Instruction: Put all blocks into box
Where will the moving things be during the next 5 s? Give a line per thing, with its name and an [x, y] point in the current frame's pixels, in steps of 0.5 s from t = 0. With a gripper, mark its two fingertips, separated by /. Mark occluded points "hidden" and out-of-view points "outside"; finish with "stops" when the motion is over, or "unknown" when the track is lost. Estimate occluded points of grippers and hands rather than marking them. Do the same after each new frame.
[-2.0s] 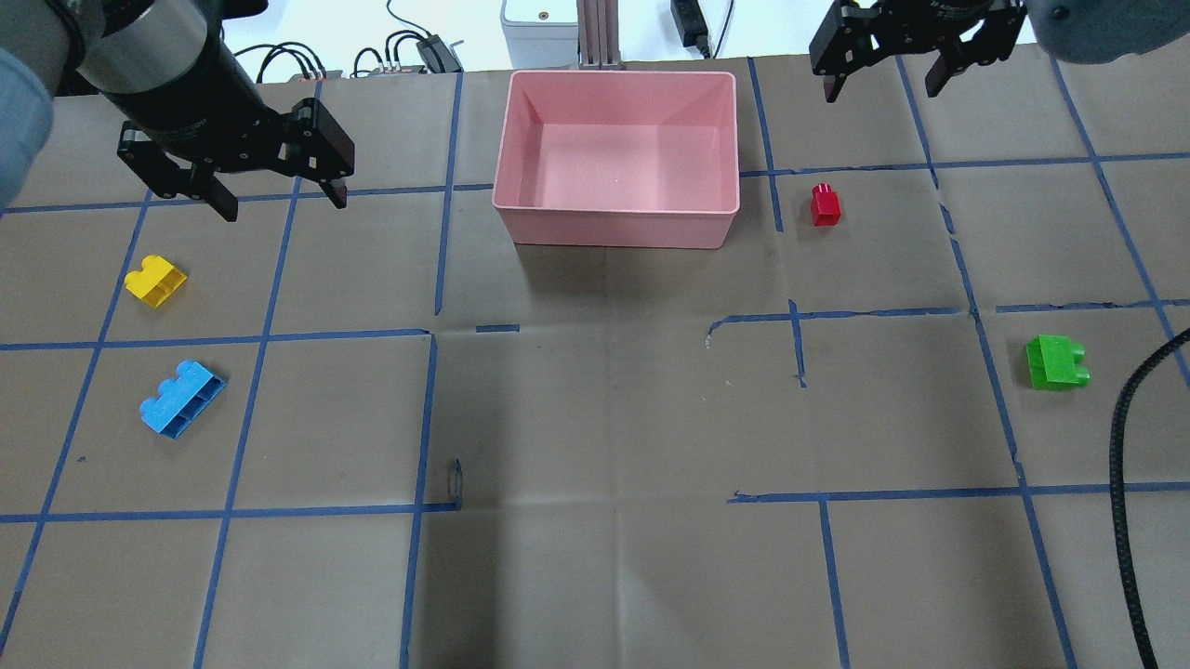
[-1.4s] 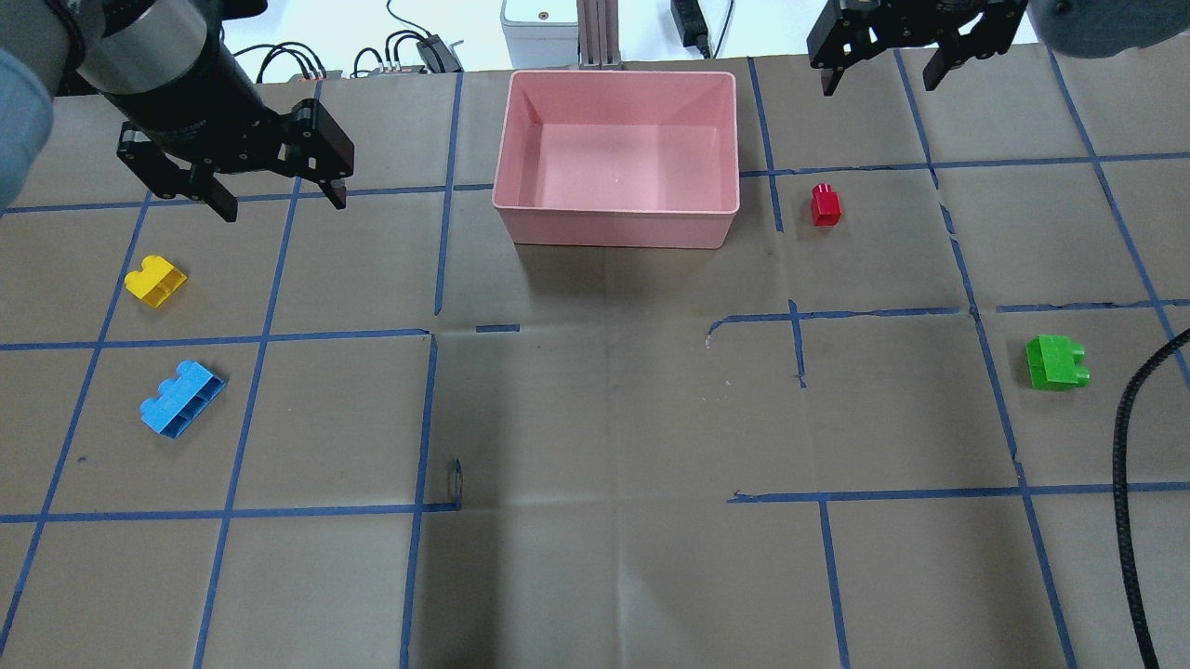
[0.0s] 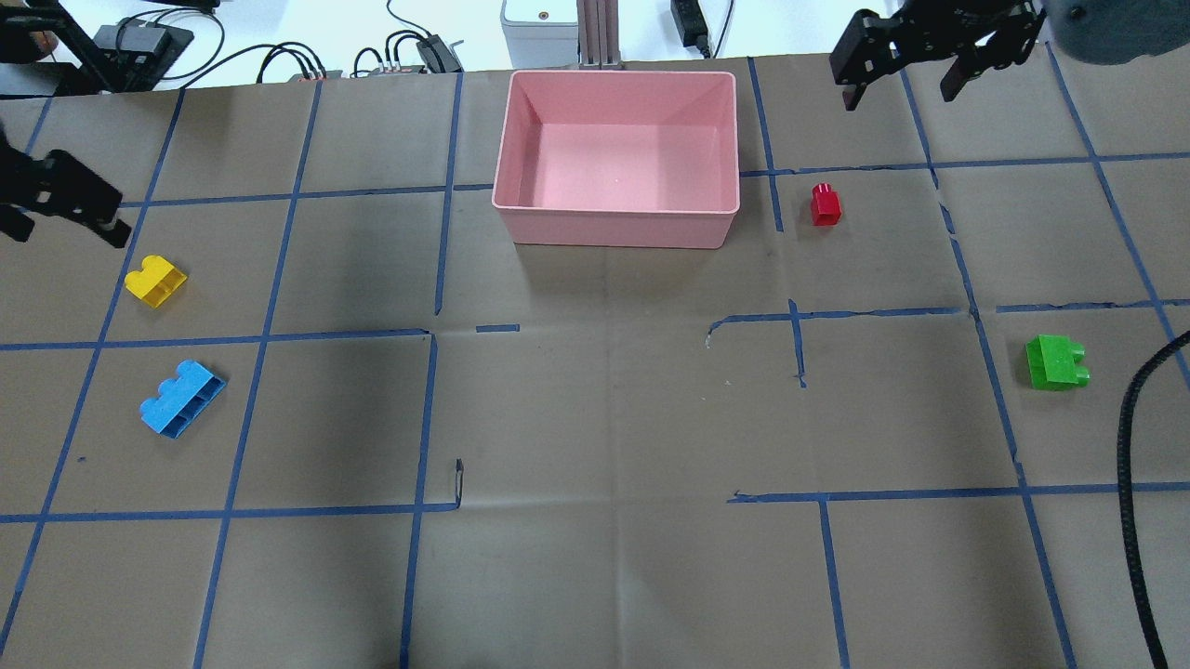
green block: [1056, 362] [1056, 362] [1056, 362] [1056, 362] [1059, 361] [1069, 354] [1079, 347] [1026, 276] [903, 164] [749, 138] [632, 157]
long blue block: [180, 398] [180, 398] [180, 398] [180, 398] [180, 399] [180, 404] [180, 409] [175, 406] [164, 397] [123, 334] [58, 221]
robot's left gripper: [16, 243]/[104, 248] outside/[17, 314] [14, 292]/[54, 336] [90, 313]/[128, 355] [153, 335]/[187, 374] [177, 363]/[210, 400] [176, 374]/[208, 410] [172, 374]/[203, 408] [178, 383]/[191, 398] [98, 310]/[114, 324] [52, 205]/[74, 216]
robot's right gripper: [867, 102]/[957, 93] [1036, 135]/[1125, 132] [1094, 239]/[1179, 249] [1053, 334]/[1129, 348] [1032, 359]/[1105, 374] [1038, 366]/[1087, 375] [1071, 334]/[1124, 341] [993, 216]/[1048, 209] [813, 146]/[865, 136] [658, 80]/[709, 75] [595, 70]/[646, 65]

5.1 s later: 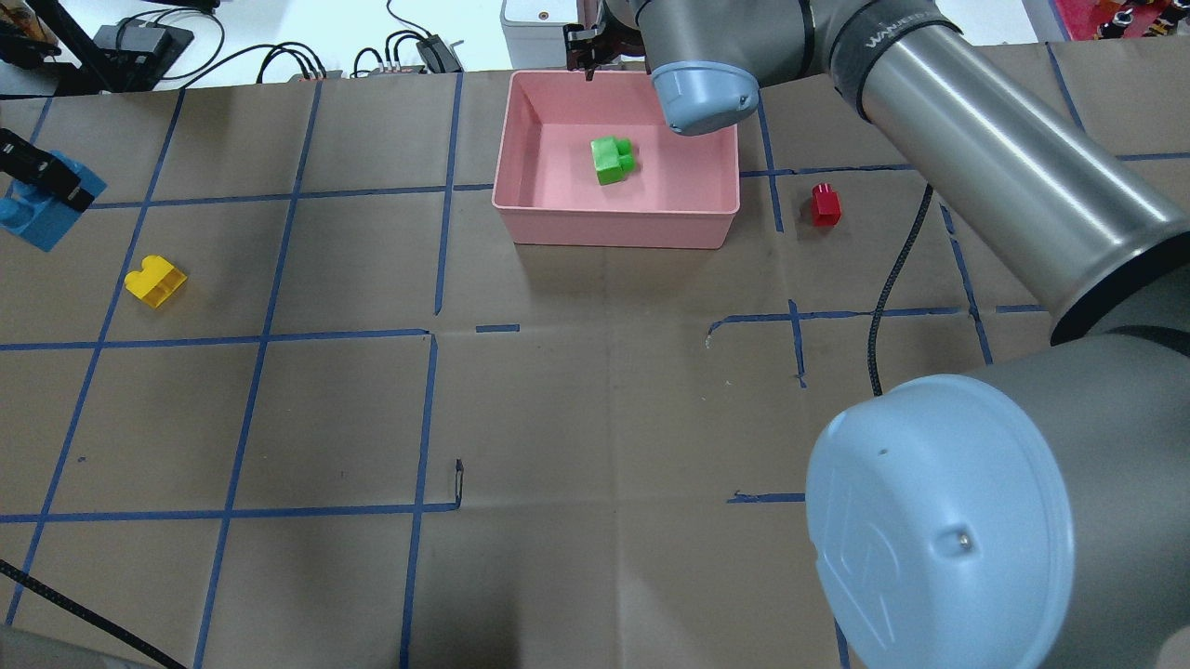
green block: [612, 160] [588, 151] stops
long blue block: [47, 201] [196, 142] [326, 107] [516, 138] [547, 148] [546, 151] [589, 191] stops
small red block: [826, 204] [826, 204] [826, 204] [826, 204] [826, 204] [826, 204] [826, 204] [824, 202] [822, 188] [815, 147] [720, 112]
robot's left gripper: [65, 193]/[89, 203] [198, 130]/[224, 134] [391, 92]/[417, 90] [513, 130]/[537, 126] [537, 144]/[564, 139] [501, 108]/[565, 95] [467, 87]/[536, 72] [307, 71]/[381, 60] [128, 99]/[199, 101] [33, 156]/[79, 180] [71, 209]/[107, 244]
robot's right gripper: [592, 70]/[647, 65] [651, 75]/[724, 66] [797, 127]/[874, 124] [805, 159]/[872, 160] [777, 183]/[835, 184] [782, 186]/[838, 184] [792, 200]/[848, 197] [804, 201]/[836, 200] [814, 183]/[838, 182] [789, 124]/[816, 121] [675, 104]/[701, 103]

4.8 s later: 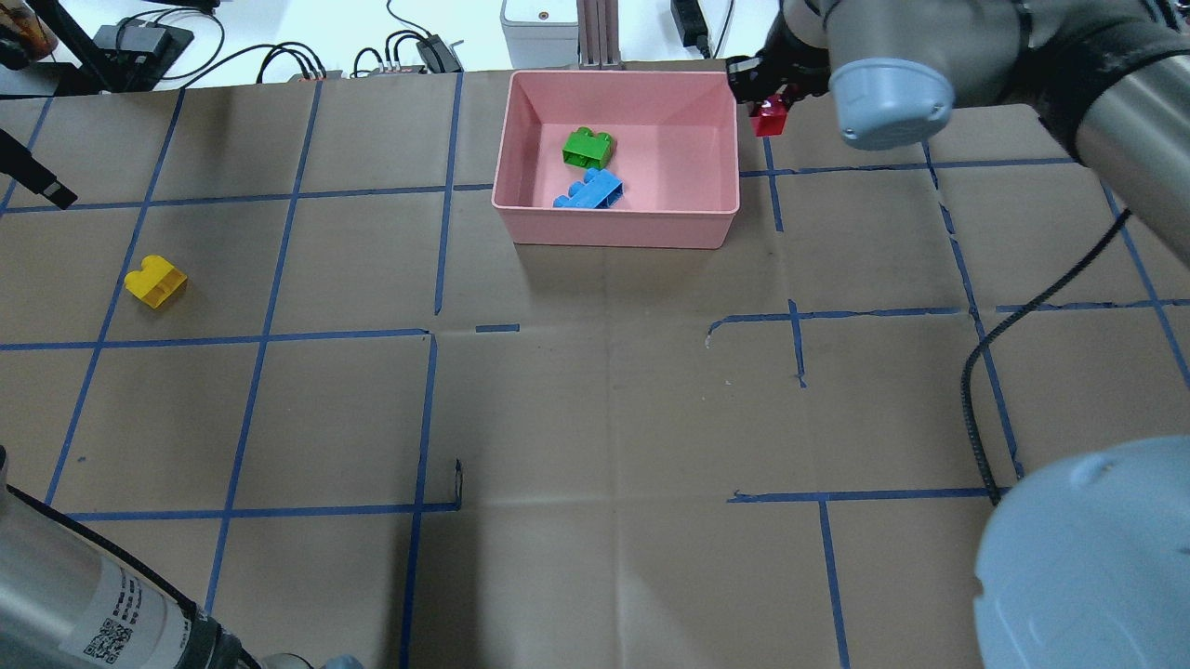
small red block: [768, 115] [671, 110] [673, 131] stops
yellow block: [154, 281] [154, 281] [154, 281] [154, 281] [154, 281] [154, 281] [149, 279] [121, 230] [143, 177] [302, 100] [495, 107]
robot's left gripper: [41, 183]/[76, 215] [105, 235]/[143, 269] [128, 259]/[165, 289] [129, 260]/[166, 288] [136, 260]/[170, 287] [147, 263]/[171, 282] [143, 262]/[167, 281] [108, 205]/[136, 223] [135, 128]/[171, 135] [326, 90]/[371, 81] [497, 108]/[538, 92]
robot's right gripper: [726, 108]/[753, 106] [653, 103]/[684, 102] [637, 88]/[705, 84] [681, 100]/[759, 97] [719, 140]/[811, 138] [749, 228]/[848, 228] [789, 245]/[893, 249] [802, 242]/[906, 248] stops

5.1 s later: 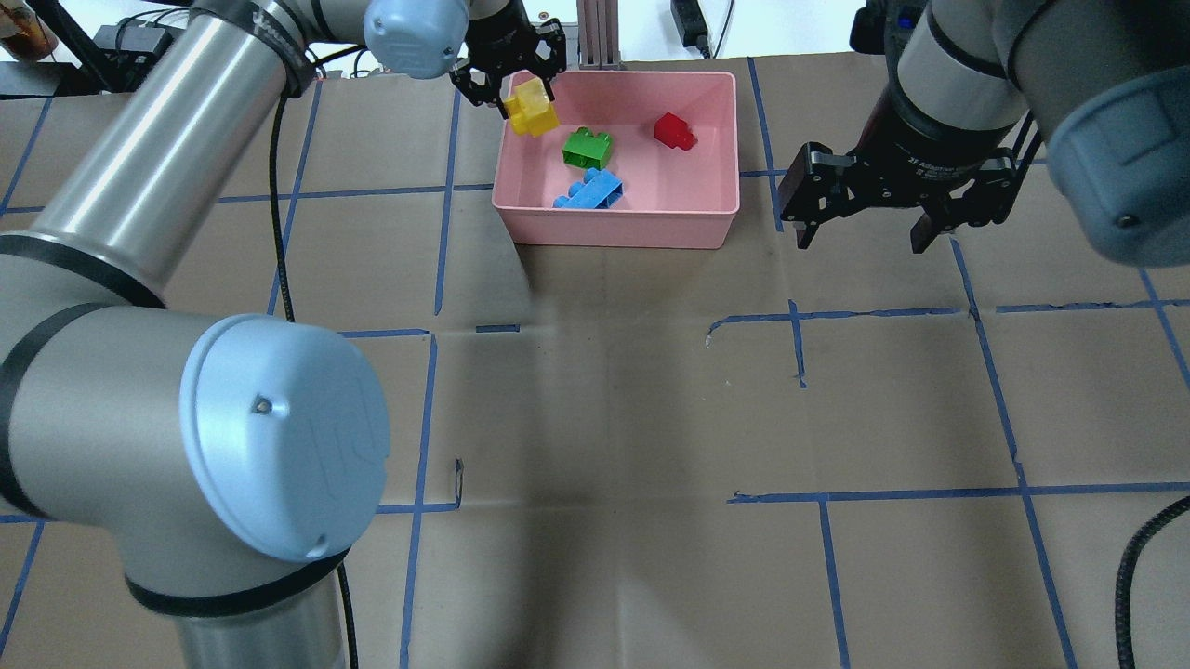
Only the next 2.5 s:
yellow block: [530, 108] [548, 124] [534, 168] stops
robot's left gripper: [510, 114]/[549, 98] [521, 126]/[569, 103] [484, 96]/[549, 68] [352, 117]/[432, 98] [261, 190]/[349, 181] [263, 207]/[355, 202]

